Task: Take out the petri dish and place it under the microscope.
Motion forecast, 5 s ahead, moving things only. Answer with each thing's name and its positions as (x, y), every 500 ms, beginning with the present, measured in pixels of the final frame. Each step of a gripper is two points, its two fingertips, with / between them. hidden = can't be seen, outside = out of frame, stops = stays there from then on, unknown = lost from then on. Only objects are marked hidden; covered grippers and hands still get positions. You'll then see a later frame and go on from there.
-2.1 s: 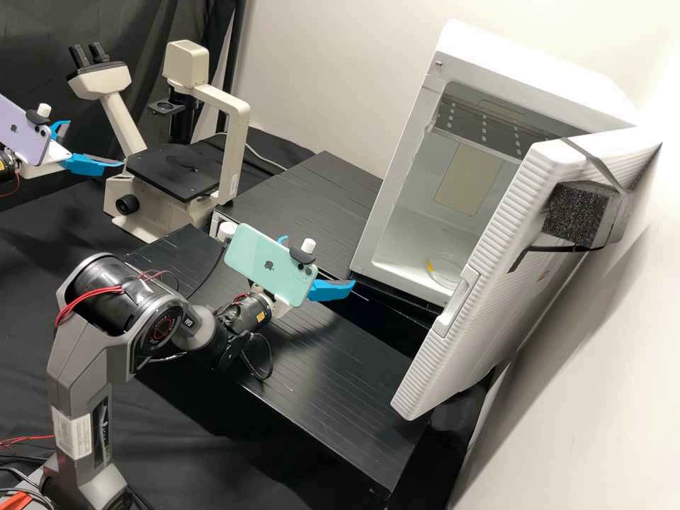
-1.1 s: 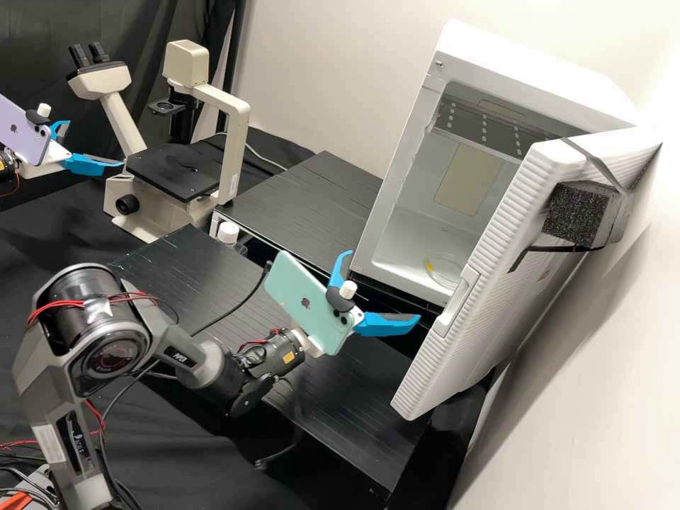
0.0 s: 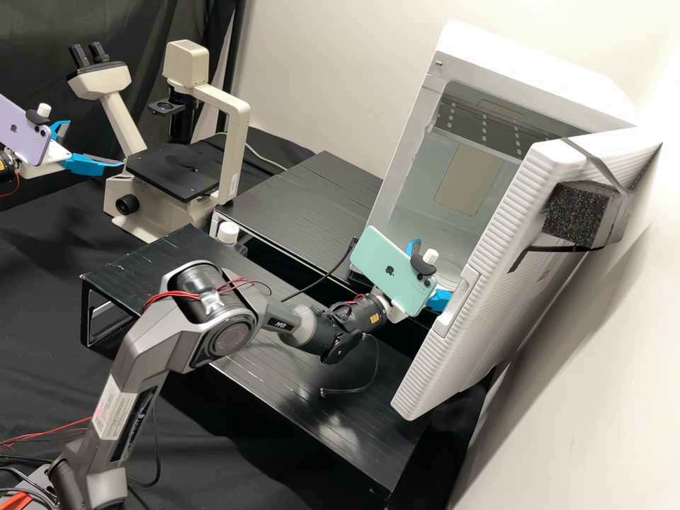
robot's right gripper: (480, 299)/(416, 243) (477, 303)/(415, 250) (482, 295)/(419, 244) (483, 294)/(421, 245) (488, 292)/(426, 245) (482, 286)/(429, 247) (478, 288)/(425, 248) (480, 291)/(427, 250) (490, 291)/(437, 248) (494, 294)/(441, 251) (489, 283)/(433, 239)

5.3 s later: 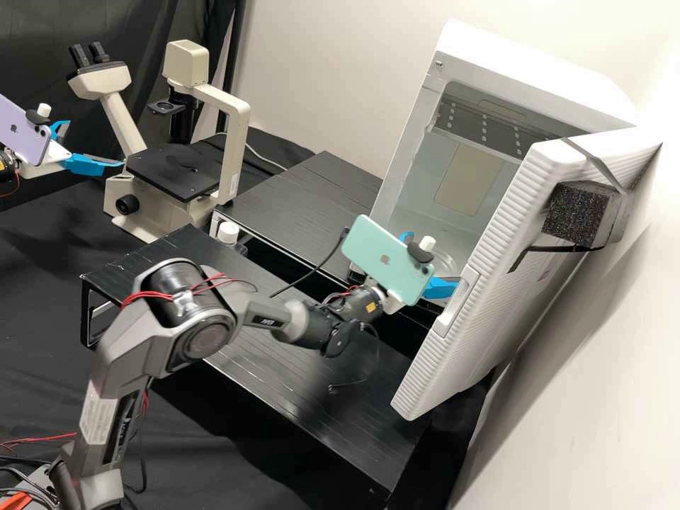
clear petri dish: (436, 266) (365, 239) (267, 192) (210, 179) (183, 171) (183, 168) (176, 169) (175, 168) (181, 165) (185, 164) (187, 165)
robot's right gripper: (467, 281)/(410, 235) (404, 256)/(339, 212) (293, 192)/(216, 164) (246, 183)/(170, 161) (217, 164)/(143, 148) (218, 174)/(151, 156) (208, 175)/(143, 158) (210, 171)/(147, 156) (215, 165)/(155, 153) (218, 176)/(161, 162) (224, 180)/(157, 163)

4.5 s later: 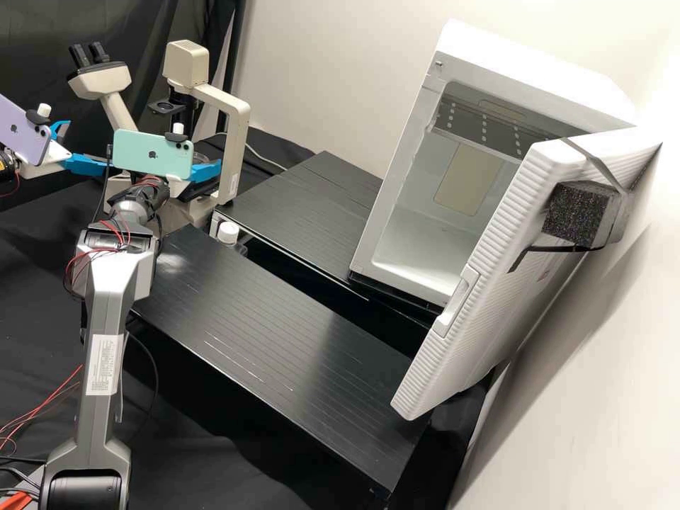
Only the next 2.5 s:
robot's right gripper: (218, 176)/(161, 162) (224, 180)/(157, 163) (225, 182)/(159, 163) (218, 178)/(149, 161) (219, 175)/(146, 157) (223, 153)/(137, 136)

